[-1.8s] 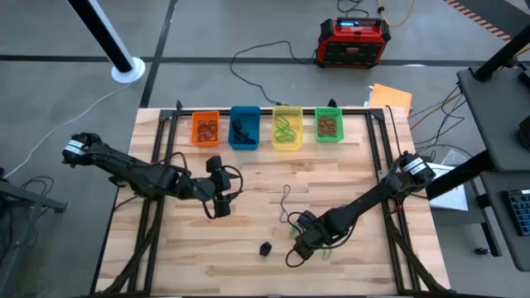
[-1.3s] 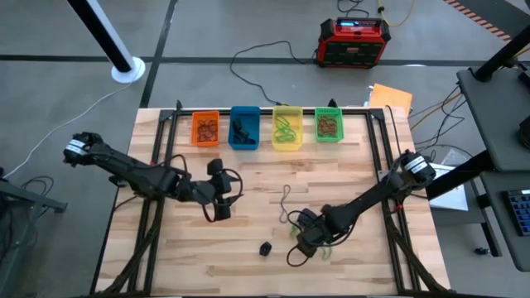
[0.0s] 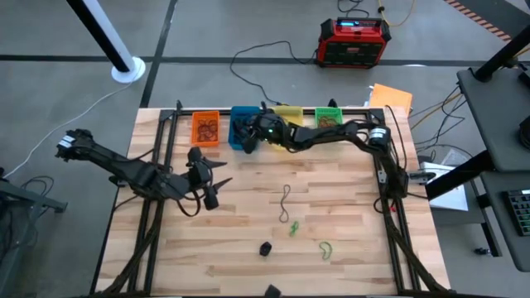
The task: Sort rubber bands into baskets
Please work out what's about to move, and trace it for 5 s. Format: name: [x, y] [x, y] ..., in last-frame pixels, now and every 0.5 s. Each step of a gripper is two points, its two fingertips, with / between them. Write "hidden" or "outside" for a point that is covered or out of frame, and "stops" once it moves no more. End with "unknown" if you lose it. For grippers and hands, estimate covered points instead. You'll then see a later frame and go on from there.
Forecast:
robot's left gripper: [227, 164]/[231, 177] [229, 166]/[234, 179] [229, 166]/[234, 179] [235, 179]/[237, 192] [248, 191]/[250, 204] [269, 198]/[269, 210] [281, 199]/[281, 211] [283, 199]/[283, 212] [284, 198]/[284, 211] [283, 200]/[283, 210] [284, 208]/[284, 208]
robot's right gripper: [243, 125]/[243, 125] [241, 125]/[245, 121] [242, 127]/[249, 119] [260, 159]/[264, 147] [283, 205]/[284, 191] [289, 207]/[288, 192] stops

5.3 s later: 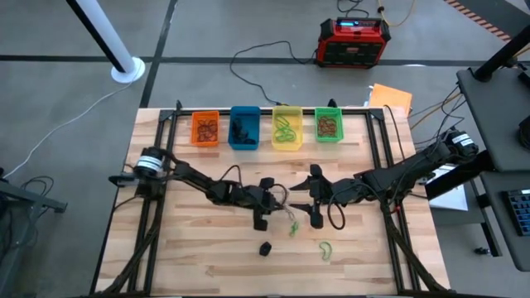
long thin grey rubber band: [287, 209] [286, 212] [285, 213] [285, 213] [285, 213] [275, 201] [231, 161] [211, 130] hidden hidden hidden
robot's left gripper: [284, 208]/[284, 208] [281, 206]/[281, 206] [282, 203]/[280, 214] [281, 205]/[280, 212] [282, 211]/[282, 211] [275, 202]/[275, 202] [237, 156]/[237, 156] [206, 130]/[206, 130] [203, 125]/[203, 125] [205, 123]/[209, 126] [216, 134]/[223, 141]

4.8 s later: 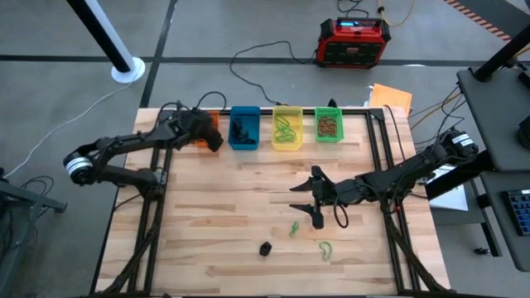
twisted green rubber band: [294, 228] [294, 228] [294, 228] [294, 228] hidden hidden hidden hidden hidden hidden [282, 132]
robot's left gripper: [207, 125]/[214, 131] [226, 151]/[231, 160] [232, 174]/[234, 186] [232, 175]/[234, 187] [233, 176]/[235, 188] [240, 178]/[243, 190] stops
robot's right gripper: [290, 204]/[290, 191] [292, 199]/[294, 186] [294, 218]/[294, 205] [299, 235]/[299, 223] [296, 232]/[296, 223] [294, 226]/[294, 225] [282, 189]/[282, 189] [283, 131]/[283, 131] [284, 128]/[284, 128] [284, 127]/[284, 127] [282, 129]/[286, 123]

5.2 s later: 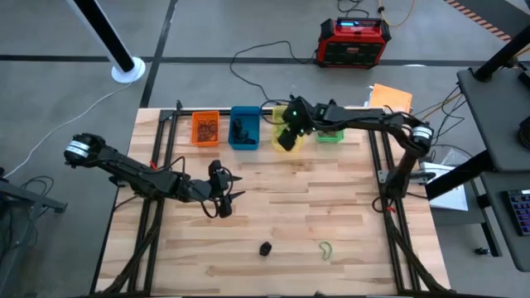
curved green rubber band: [325, 250] [325, 250] hidden hidden hidden hidden hidden hidden hidden hidden [284, 134]
robot's left gripper: [242, 180]/[245, 191] [242, 180]/[245, 191] [242, 180]/[245, 191] [242, 180]/[245, 191] [242, 180]/[245, 191] [241, 180]/[244, 191] [242, 180]/[245, 191] [242, 179]/[246, 191] [241, 176]/[245, 187] [243, 183]/[246, 193] [247, 209]/[251, 219]
robot's right gripper: [281, 135]/[286, 128] [304, 209]/[305, 200] [321, 243]/[327, 235] [322, 251]/[329, 243] [324, 252]/[330, 245] [324, 251]/[324, 251] [304, 220]/[304, 219] [280, 133]/[280, 133] [288, 119]/[288, 119] [287, 119]/[292, 114] [282, 135]/[287, 128]

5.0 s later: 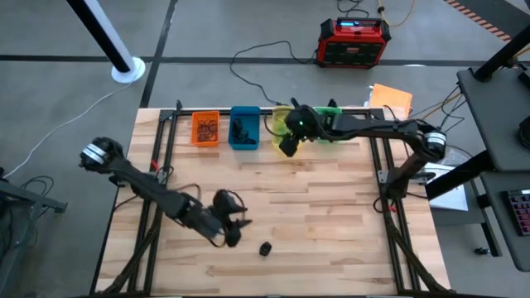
black rubber band: [265, 249] [265, 249] [265, 249] [265, 249] [260, 237] [249, 170] [244, 132] [247, 129] [246, 136] stops
robot's left gripper: [247, 209]/[251, 219] [257, 226]/[263, 236] [260, 238]/[265, 249] [263, 241]/[265, 252] [259, 231]/[259, 232] [248, 169]/[248, 169] [242, 131]/[242, 131] [244, 125]/[247, 128] [243, 128]/[248, 135] [219, 139]/[221, 148] [204, 145]/[206, 153]
robot's right gripper: [282, 135]/[287, 128] [286, 152]/[290, 143] [295, 155]/[299, 146] [294, 155]/[298, 147] [296, 159]/[300, 151] [291, 152]/[296, 144] [288, 154]/[292, 146] [287, 154]/[292, 146] [288, 160]/[292, 152] [296, 161]/[298, 152] [323, 163]/[324, 153]

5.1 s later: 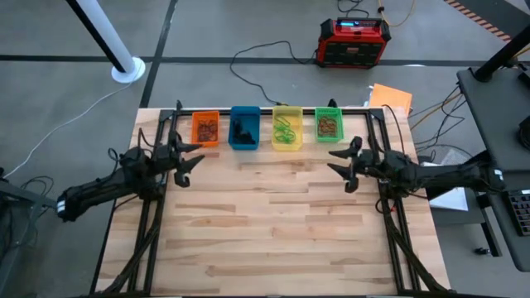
robot's left gripper: [203, 146]/[205, 155] [206, 159]/[206, 167] [209, 169]/[208, 173] [207, 178]/[207, 179] stops
robot's right gripper: [327, 163]/[328, 153] [338, 174]/[337, 163] [341, 175]/[339, 168] [338, 177]/[337, 174] stops

